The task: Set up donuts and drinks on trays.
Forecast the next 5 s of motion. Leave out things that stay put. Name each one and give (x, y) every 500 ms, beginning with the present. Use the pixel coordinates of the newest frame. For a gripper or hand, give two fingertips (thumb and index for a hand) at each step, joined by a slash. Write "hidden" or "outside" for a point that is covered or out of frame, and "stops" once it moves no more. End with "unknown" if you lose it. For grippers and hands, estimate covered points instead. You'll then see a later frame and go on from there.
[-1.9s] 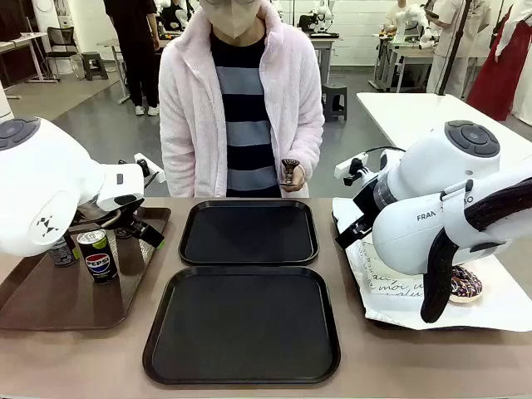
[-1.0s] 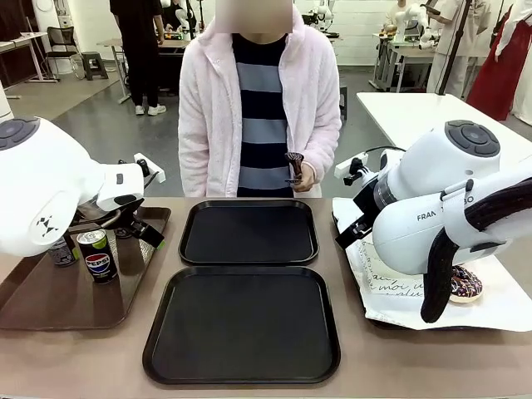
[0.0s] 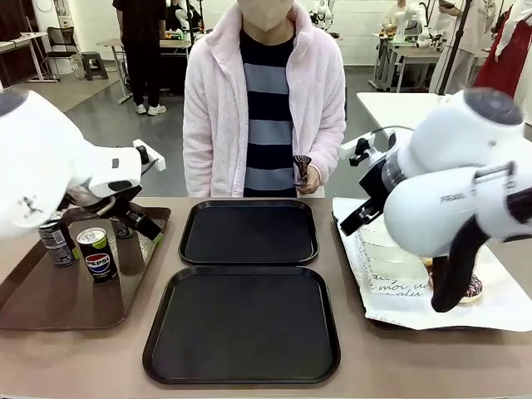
chocolate-glazed donut: hidden hidden (427, 229) (427, 229) (427, 229) (427, 229) (427, 229) (427, 229) (427, 229) (426, 215) (419, 186)
metal tongs: (303, 171) (299, 170) (295, 170) (292, 170) (296, 171) (296, 170) (314, 170) (349, 176) (411, 191) (445, 192) (421, 181)
hand on the left: outside outside outside outside outside outside outside outside outside (221, 189)/(214, 195) (276, 192)/(273, 199)
hand on the right: (309, 180)/(299, 190) (306, 180)/(296, 189) (303, 179)/(293, 189) (301, 179)/(290, 190) (304, 180)/(293, 190) (304, 180)/(294, 191) (325, 172)/(320, 187) (359, 170)/(361, 186) (412, 180)/(428, 189) (441, 180)/(460, 186) (413, 174)/(423, 183)
robot's left gripper: (155, 240)/(128, 220) (122, 254)/(99, 228) (125, 250)/(101, 231) (48, 167)/(51, 186) outside/(13, 222) outside outside stops
robot's right gripper: (376, 212)/(346, 231) (401, 221)/(373, 252) (396, 226)/(366, 242) (463, 203)/(459, 181) outside outside outside stops

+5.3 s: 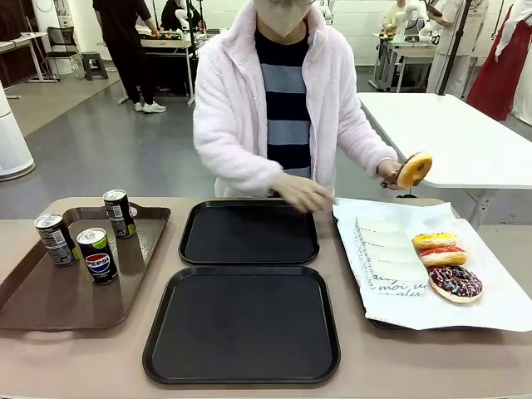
chocolate-glazed donut: (414, 170) (392, 158) (333, 151) (269, 165) (250, 186) (276, 219) (290, 236) stops
white paper holder with script: (380, 229) (360, 213) (265, 202) (242, 194) (250, 199) (275, 227) (288, 243) stops
metal tongs: (398, 177) (384, 169) (341, 162) (302, 168) (307, 162) (329, 157) (325, 160) (310, 163) (297, 164) (313, 167) (391, 186)
hand on the left: (330, 195)/(332, 204) (338, 193)/(337, 202) (252, 182)/(249, 189) (228, 175)/(226, 187) (233, 182)/(233, 197) (257, 214)/(258, 226) (248, 208)/(246, 215) (217, 177)/(212, 180) (211, 174)/(206, 178) (217, 173)/(212, 177) (228, 173)/(223, 177)
hand on the right: (388, 175)/(392, 186) (372, 171)/(377, 181) (348, 166)/(347, 178) (313, 167)/(310, 177) (312, 167)/(308, 178) (326, 167)/(319, 178) (320, 170)/(312, 180) (307, 173)/(298, 183) (299, 172)/(290, 182) (318, 172)/(314, 184) (387, 176)/(402, 190)
robot's left gripper: outside (2, 167)/outside (74, 197)/(31, 206) (98, 204)/(57, 206) (97, 205)/(57, 206) (105, 210)/(65, 208) (112, 225)/(70, 221) (111, 236)/(67, 234) (119, 249)/(75, 250) (123, 251)/(80, 252) (122, 252)/(79, 254)

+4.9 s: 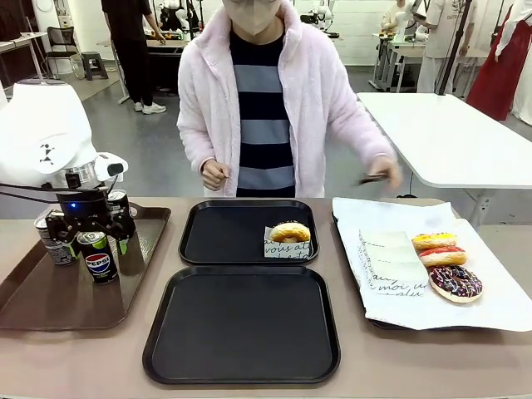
black Pepsi can: (98, 256) (98, 256) (91, 237) (84, 217) (77, 198) (99, 196) (124, 193) (158, 195) (149, 211) (104, 237) (110, 238)
yellow-glazed donut: (434, 244) (436, 241) (433, 223) (431, 206) (428, 188) (408, 173) (387, 159) (345, 150) (266, 147) (240, 162) (249, 194)
white paper holder with script: (385, 244) (385, 244) (385, 244) (385, 244) (385, 244) (382, 243) (358, 230) (268, 186) (237, 182) (241, 181) (253, 206)
metal tongs: (377, 181) (450, 204) (440, 195) (430, 187) (420, 179) (397, 173) (374, 168) (347, 161) (296, 155) (282, 155) (292, 153)
hand on the left: (228, 174)/(223, 178) (229, 172)/(224, 175) (238, 170)/(233, 174) (247, 167)/(242, 172) (255, 165)/(250, 170) (315, 196)/(310, 206) (342, 211)/(339, 223) (253, 169)/(253, 182) (221, 168)/(220, 180) (221, 164)/(224, 178) (233, 186)/(234, 202)
hand on the right: (374, 173)/(387, 187) (439, 190)/(461, 201) (432, 185)/(452, 193) (425, 179)/(443, 186) (418, 173)/(433, 178) (390, 171)/(399, 179) (365, 169)/(368, 179) (346, 166)/(346, 176) (308, 154)/(305, 166) (296, 154)/(292, 165) (302, 157)/(297, 173)
robot's left gripper: (122, 252)/(79, 254) (112, 254)/(91, 255) (104, 256)/(98, 256) (106, 244)/(79, 245) (94, 197)/(65, 198) (98, 203)/(70, 204) (140, 191)/(114, 191) (179, 191)/(156, 190) (163, 212)/(143, 207) (119, 238)/(99, 231) (126, 239)/(107, 232)

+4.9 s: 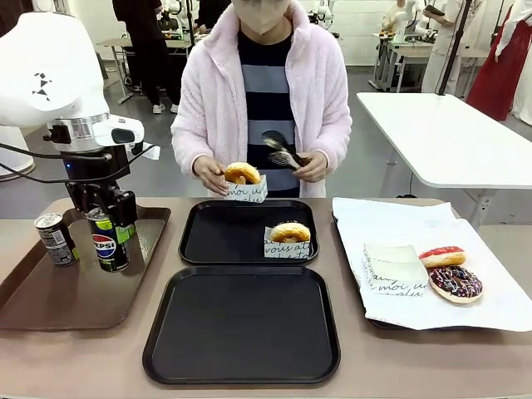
black Pepsi can: (107, 239) (122, 234) (133, 224) (143, 212) (160, 211) (181, 216) (203, 221) stops
yellow-glazed donut: (242, 177) (278, 263) (285, 300) (286, 324) (286, 334) stops
red-glazed donut: (442, 257) (442, 257) (442, 257) (442, 257) (442, 257) (442, 257) (442, 257) (442, 257) (441, 256) (430, 239) (405, 199)
white paper holder with script: (245, 189) (283, 277) (289, 311) (289, 333) (288, 342) stops
metal tongs: (288, 152) (312, 156) (310, 157) (301, 159) (304, 161) (316, 164) (327, 166) (411, 191) (464, 215) (448, 215) (405, 190)
hand on the left: (226, 170)/(228, 185) (260, 249)/(258, 272) (256, 231)/(252, 248) (242, 189)/(237, 197) (235, 172)/(231, 176) (235, 171)/(230, 175) (234, 170)/(229, 175) (244, 171)/(240, 175) (247, 171)/(243, 175) (253, 170)/(250, 174) (269, 171)/(267, 176)
hand on the right: (298, 155)/(294, 172) (316, 163)/(309, 175) (313, 167)/(305, 178) (305, 169)/(296, 181) (308, 170)/(301, 183) (320, 168)/(316, 184) (331, 167)/(331, 185) (410, 180)/(428, 196) (462, 199)/(487, 209) (446, 201)/(466, 210) (398, 185)/(412, 194)
robot's left gripper: (123, 241)/(103, 233) (149, 230)/(131, 223) (87, 260)/(76, 246) (129, 232)/(115, 221) (188, 205)/(170, 198) (209, 215)/(191, 208) (215, 224)/(197, 216) (221, 220)/(194, 208) (205, 210)/(176, 195) (194, 216)/(161, 202) (197, 215)/(165, 200)

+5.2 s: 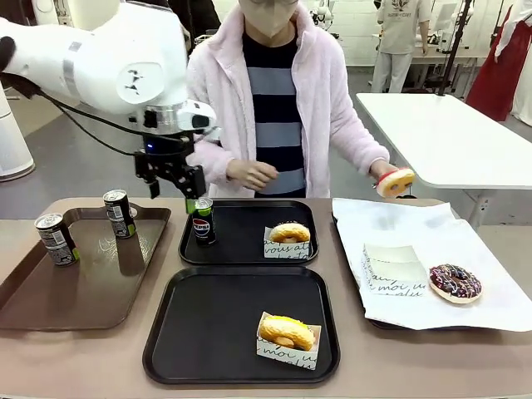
black Pepsi can: (57, 239) (57, 239) (57, 239) (57, 239) (57, 239) (57, 239) (57, 239) (57, 239) (57, 240) (56, 239) (45, 223)
red-glazed donut: (395, 183) (386, 175) (380, 166) (342, 159) (276, 161) (259, 167) (266, 182) (282, 204) (282, 207) stops
white paper holder with script: (391, 260) (391, 260) (357, 212) (272, 188) (255, 183) (257, 182) (267, 193) (284, 212) stops
metal tongs: (388, 180) (375, 179) (371, 174) (349, 166) (309, 160) (300, 160) (314, 157) (338, 150) (325, 154) (315, 158) (337, 170)
hand on the left: (275, 171)/(274, 177) (358, 222)/(364, 235) (337, 191)/(337, 207) (255, 172)/(253, 186) (237, 167)/(237, 180) (238, 167)/(238, 180) (249, 179)/(249, 193) (268, 198)/(268, 213) (240, 180)/(238, 189) (218, 165)/(213, 170) (218, 165)/(213, 169)
hand on the right: (378, 178)/(391, 188) (364, 175)/(371, 186) (359, 173)/(368, 184) (349, 169)/(349, 181) (324, 157)/(320, 167) (316, 154)/(311, 163) (321, 156)/(316, 166) (332, 159)/(327, 172) (319, 164)/(312, 175) (309, 168)/(301, 178) (327, 170)/(329, 182)
robot's left gripper: (189, 211)/(156, 197) (93, 214)/(53, 211) (57, 211)/(13, 212) (59, 218)/(15, 219) (62, 213)/(20, 215) (66, 221)/(25, 222) (70, 229)/(30, 230) (74, 232)/(35, 233) (60, 241)/(58, 241) (59, 241)/(58, 241) (62, 222)/(35, 223)

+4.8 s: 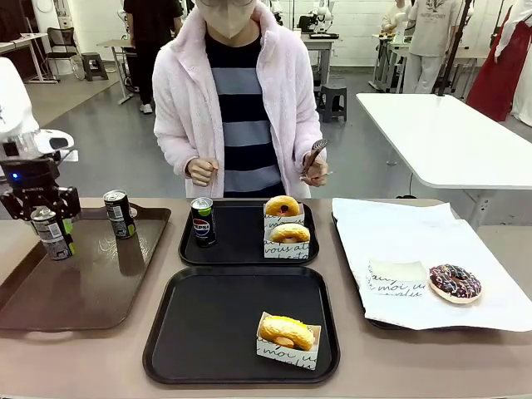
black Pepsi can: (52, 233) (34, 208) (32, 208) (84, 214) (137, 220) (183, 226) (206, 230) (136, 278) (140, 270) (163, 265) (96, 299)
chocolate donut with colorful sprinkles: (455, 283) (455, 283) (455, 283) (434, 237) (413, 190) (392, 150) (372, 135) (273, 156) (267, 170) (282, 235) (282, 287)
white paper holder with script: (397, 278) (397, 278) (397, 278) (395, 278) (393, 277) (380, 262) (320, 186) (272, 180) (270, 183) (286, 251) (285, 298)
metal tongs: (315, 162) (369, 182) (421, 229) (403, 204) (386, 178) (370, 156) (365, 148) (313, 155) (317, 141) (349, 144) (354, 143)
hand on the left: (217, 165)/(212, 170) (219, 165)/(214, 169) (227, 162)/(222, 166) (279, 200)/(279, 209) (332, 237)/(336, 252) (363, 252)/(370, 269) (307, 174)/(309, 185) (256, 169)/(259, 176) (251, 173)/(256, 180) (266, 228)/(264, 247) (271, 268)/(253, 293)
hand on the right: (311, 169)/(303, 179) (352, 172)/(367, 188) (399, 208)/(415, 221) (382, 190)/(395, 203) (365, 173)/(376, 185) (352, 158)/(360, 170) (356, 156)/(358, 167) (335, 154)/(330, 164) (332, 151)/(327, 166) (343, 155)/(337, 167) (346, 155)/(340, 166)
robot's left gripper: (67, 233)/(42, 234) (51, 208)/(22, 207) (48, 207)/(19, 206) (58, 208)/(30, 207) (144, 210)/(120, 205) (198, 230)/(176, 222) (219, 235)/(199, 226) (152, 282)/(135, 267) (148, 278)/(132, 263) (188, 264)/(170, 252) (95, 307)/(82, 286)

